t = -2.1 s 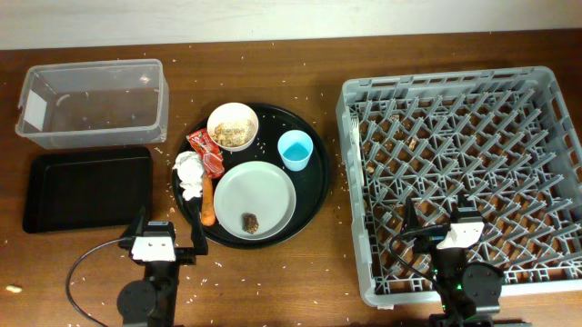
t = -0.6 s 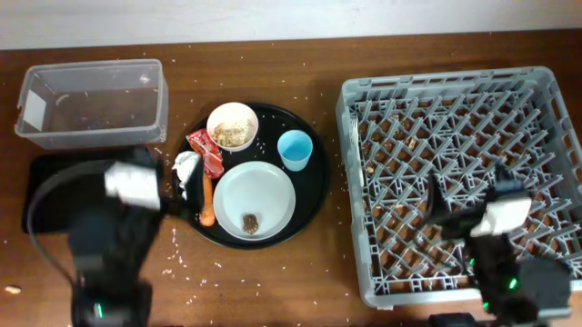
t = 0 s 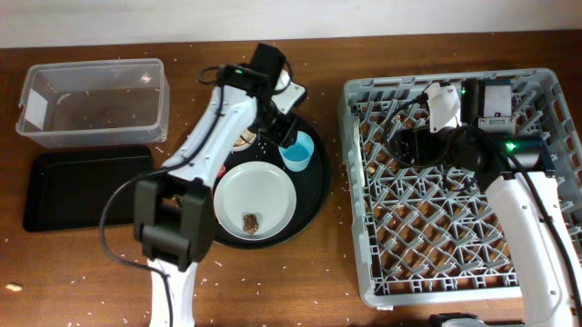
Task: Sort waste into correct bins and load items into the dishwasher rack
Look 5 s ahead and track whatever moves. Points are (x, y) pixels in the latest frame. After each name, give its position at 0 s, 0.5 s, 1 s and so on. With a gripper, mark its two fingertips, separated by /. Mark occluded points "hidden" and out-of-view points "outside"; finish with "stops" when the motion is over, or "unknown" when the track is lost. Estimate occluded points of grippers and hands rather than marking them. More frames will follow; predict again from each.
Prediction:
blue cup: (296, 150) (306, 102) (316, 73) (333, 70) (469, 129) (451, 167) stops
pale pink bowl: (233, 126) (233, 126) (233, 126) (233, 126) (233, 126) (233, 126) (233, 126) (232, 127) (182, 141) (115, 165) (94, 172)
rice leftovers: (233, 133) (233, 133) (233, 133) (233, 133) (233, 133) (233, 133) (233, 133) (231, 133) (178, 147) (110, 183) (101, 204)
robot's left gripper: (275, 130)/(295, 139) (301, 100)/(301, 100) (311, 75)/(311, 74) (314, 78)/(314, 76) (241, 94)/(256, 96) (224, 101)/(241, 103) (241, 115)/(257, 119) (259, 136)/(264, 137) (244, 100)/(244, 100) (158, 170)/(158, 170) (91, 150)/(91, 150)
robot's right gripper: (391, 143)/(432, 135) (372, 96)/(400, 87) (302, 95)/(311, 77) (324, 78)/(332, 62) (462, 144)/(487, 150) (444, 140)/(489, 154) (363, 90)/(407, 87) (386, 91)/(431, 92) stops

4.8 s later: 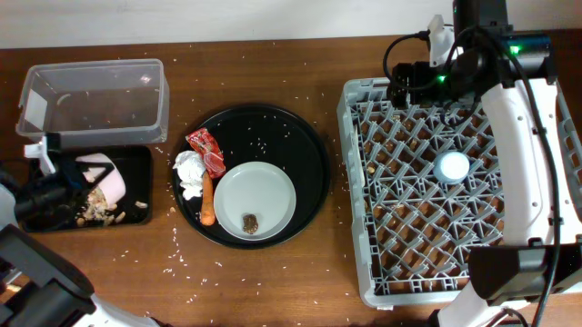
pale pink bowl: (102, 178) (84, 166) (152, 122) hidden (266, 132) (281, 133) (387, 111) hidden (401, 126) stops
grey plate: (255, 200) (255, 200) (255, 200) (255, 200) (255, 200) (255, 205) (255, 205) (255, 205) (255, 205) (253, 186) (252, 170)
brown food scrap: (250, 223) (250, 223) (250, 223) (250, 223) (250, 223) (246, 227) (246, 227) (246, 227) (246, 227) (249, 209) (251, 194)
red wrapper: (206, 152) (206, 152) (206, 152) (206, 152) (206, 152) (208, 151) (208, 151) (208, 151) (208, 151) hidden (203, 135)
crumpled white napkin: (189, 174) (189, 174) (189, 174) (189, 174) (189, 174) (190, 172) (190, 172) (190, 172) (190, 172) (189, 164) (187, 158)
round black tray: (251, 175) (251, 175) (251, 175) (251, 175) (251, 175) (251, 175) (251, 175) (251, 175) (251, 175) (250, 167) (248, 160)
robot's left gripper: (114, 167)/(114, 167) (82, 152)/(82, 152) (96, 148)/(96, 148) (285, 129)/(285, 129) (135, 91)/(167, 83) (127, 96)/(158, 86) (121, 89)/(153, 80) (120, 86)/(153, 77) (169, 121)/(204, 121) (253, 176)/(274, 188) (270, 133)/(295, 146)
robot's right gripper: (388, 94)/(434, 95) (387, 96)/(433, 97) (387, 97)/(433, 98) (387, 95)/(432, 96) (268, 119)/(299, 113) (303, 135)/(303, 135) (446, 101)/(449, 99) (396, 126)/(425, 107) (309, 124)/(348, 111) (364, 98)/(403, 100) (364, 98)/(404, 99)

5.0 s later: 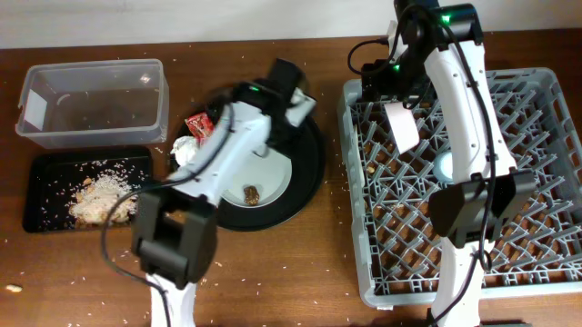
grey plate: (252, 170) (249, 159) (206, 142) (196, 130) (223, 127) (248, 128) (260, 148) (335, 83) (452, 97) (469, 108) (467, 108)
brown food scrap: (251, 194) hidden hidden hidden hidden (114, 183) hidden hidden hidden hidden hidden
robot's left gripper: (270, 133)/(295, 146) (287, 162)/(289, 162) (279, 134)/(279, 134) (146, 112)/(146, 112) (112, 127)/(112, 127) (292, 149)/(292, 149) (165, 84)/(197, 75) (160, 84)/(194, 76) (150, 78)/(186, 71) (149, 76)/(186, 69) (184, 124)/(216, 119)
robot's right gripper: (364, 98)/(404, 99) (367, 102)/(408, 102) (370, 105)/(411, 103) (370, 107)/(411, 105) (370, 108)/(412, 107) (370, 107)/(411, 105) (280, 140)/(304, 132) (324, 109)/(324, 108) (550, 70)/(550, 70) (480, 98)/(523, 96) (355, 70)/(401, 66)

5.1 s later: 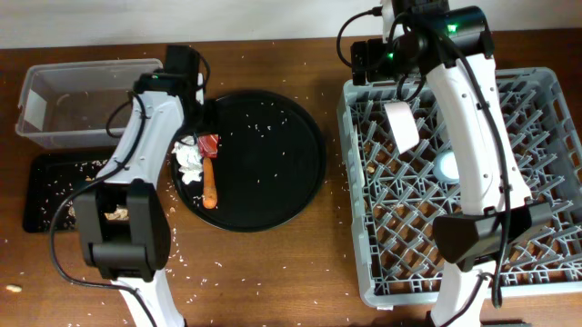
red wrapper: (204, 132) (204, 132) (153, 104) (135, 100) stops
crumpled white napkin: (187, 158) (189, 153) (137, 125) (109, 120) stops
carrot: (209, 183) (209, 183) (209, 183) (209, 183) (209, 183) (211, 189) (120, 191) stops
robot's left gripper: (189, 131)/(221, 125) (198, 148)/(208, 144) (150, 77)/(150, 77) (98, 82)/(143, 69) (201, 162)/(241, 161) (212, 186)/(219, 186) (110, 165)/(119, 161) (111, 215)/(123, 194) (40, 175)/(74, 133) stops
robot's right gripper: (355, 70)/(401, 66) (356, 76)/(402, 72) (357, 77)/(402, 73) (358, 83)/(404, 77) (363, 86)/(410, 80) (364, 88)/(411, 82) (364, 88)/(411, 82) (364, 90)/(412, 85) (383, 66)/(439, 59) (413, 35)/(479, 29) (404, 184)/(452, 177)

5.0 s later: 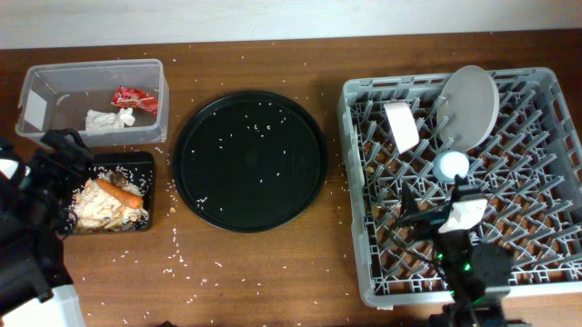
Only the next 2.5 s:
robot's left gripper: (39, 175)/(74, 133) (39, 175)/(74, 133) (86, 177)/(138, 160) (134, 211)/(184, 206) stops
robot's right gripper: (404, 184)/(452, 177) (398, 202)/(444, 193) stops

